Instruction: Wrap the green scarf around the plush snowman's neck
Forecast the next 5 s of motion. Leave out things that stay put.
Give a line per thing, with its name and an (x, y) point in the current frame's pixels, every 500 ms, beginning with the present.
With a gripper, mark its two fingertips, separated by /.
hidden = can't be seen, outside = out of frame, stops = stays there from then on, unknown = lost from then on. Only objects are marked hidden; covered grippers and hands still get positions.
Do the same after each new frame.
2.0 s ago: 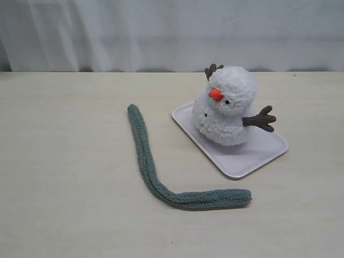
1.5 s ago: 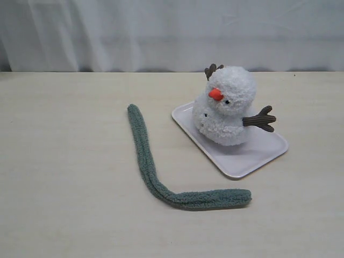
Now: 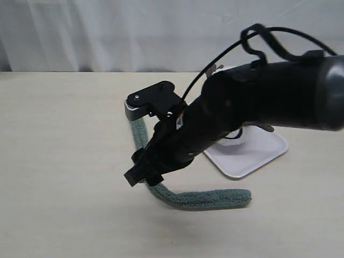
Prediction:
green scarf: (159, 182) (159, 182) (159, 182) (166, 175) (154, 152) (186, 114) (199, 99) (204, 92) (209, 84) (217, 91) (214, 83)
robot's right gripper: (139, 177)/(167, 157) (133, 173)/(159, 156) (137, 183)/(162, 167) (161, 179)/(163, 177) (142, 134)/(145, 132) (168, 80)/(171, 78) (193, 36)/(196, 33) (229, 39)/(232, 37) (212, 40)/(214, 38) (214, 59)/(216, 57) (209, 37)/(211, 35)

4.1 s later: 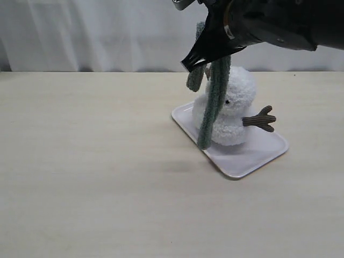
green scarf: (212, 82) (218, 94) (213, 80) (217, 80) (228, 93) (226, 84) (201, 81) (229, 90) (229, 93) (229, 96) (229, 98)
robot's right gripper: (214, 39)/(216, 37) (214, 59)/(216, 57) (206, 30)/(208, 27) (211, 54)/(212, 51) (236, 58)/(237, 55) (228, 46)/(229, 43) (200, 38)/(202, 35) (236, 50)/(237, 47) (242, 56)/(243, 54) (236, 71)/(243, 56) (238, 67)/(263, 38)

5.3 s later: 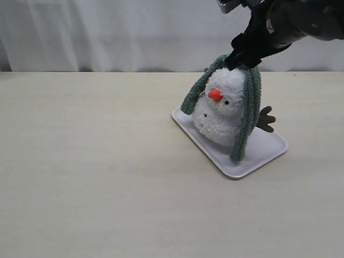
green scarf: (230, 97) (230, 97) (229, 98) (229, 99) (230, 103) (231, 107) stops
robot's right gripper: (241, 54)/(271, 32) (241, 88)/(265, 83) (247, 67)/(262, 66) (247, 72)/(249, 72) (252, 80)/(254, 80) (257, 100)/(259, 99) (257, 87)/(276, 82) (288, 87)/(297, 84) (265, 105)/(267, 104) (257, 113)/(259, 112) (252, 114)/(254, 114)

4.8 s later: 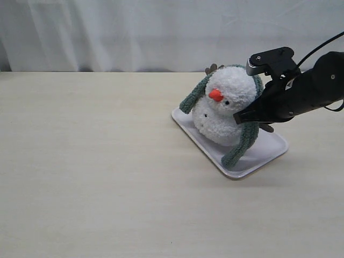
green scarf: (231, 108) (230, 108) (230, 108) (230, 108) (230, 108) (230, 108) (230, 109) (233, 125) (234, 137) stops
white plush snowman: (226, 108) (226, 108) (226, 108) (226, 108) (226, 108) (226, 107) (226, 107) (231, 127) (235, 142) (236, 145) (241, 144)
white rectangular tray: (230, 137) (230, 137) (230, 137) (230, 137) (230, 137) (230, 137) (227, 139) (228, 155) (229, 166) stops
robot's right gripper: (253, 116)/(255, 115) (249, 115)/(252, 114) (257, 96)/(273, 90) (266, 127)/(296, 116) (291, 167)/(324, 171) (275, 158)/(300, 170) (272, 150)/(287, 156) (278, 149)/(282, 149) (271, 136)/(288, 135) (275, 165)/(293, 168) (281, 168)/(291, 169)

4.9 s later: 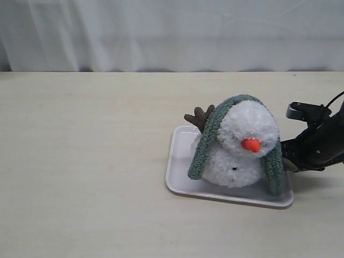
robot's right gripper: (280, 166)/(294, 168) (284, 161)/(288, 161) (273, 152)/(289, 153) (319, 127)/(341, 126) (307, 53)/(327, 56) (235, 129)/(263, 121) (185, 160)/(213, 154) (189, 178)/(215, 173) (185, 189)/(211, 185) (186, 184)/(203, 182) (206, 200)/(209, 199)

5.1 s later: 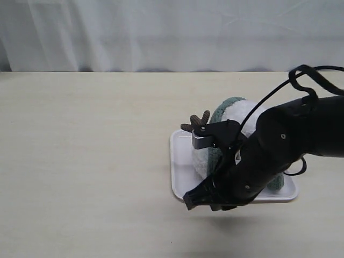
green scarf: (239, 142) (241, 152) (241, 152) (238, 149) (238, 149) (238, 149) (237, 150) (237, 152) (240, 155) stops
white plush snowman: (240, 144) (241, 145) (241, 145) (240, 143) (240, 143) (240, 143) (241, 143) (242, 144) (246, 147) stops
robot's right gripper: (212, 204)/(215, 204) (228, 228)/(231, 227) (223, 228)/(234, 221) (230, 228)/(254, 214) (215, 121)/(217, 121) (221, 121)/(223, 121) (216, 138)/(218, 137) (223, 109)/(226, 108) (227, 124)/(228, 123) (244, 94)/(248, 93) (299, 118)/(321, 114)

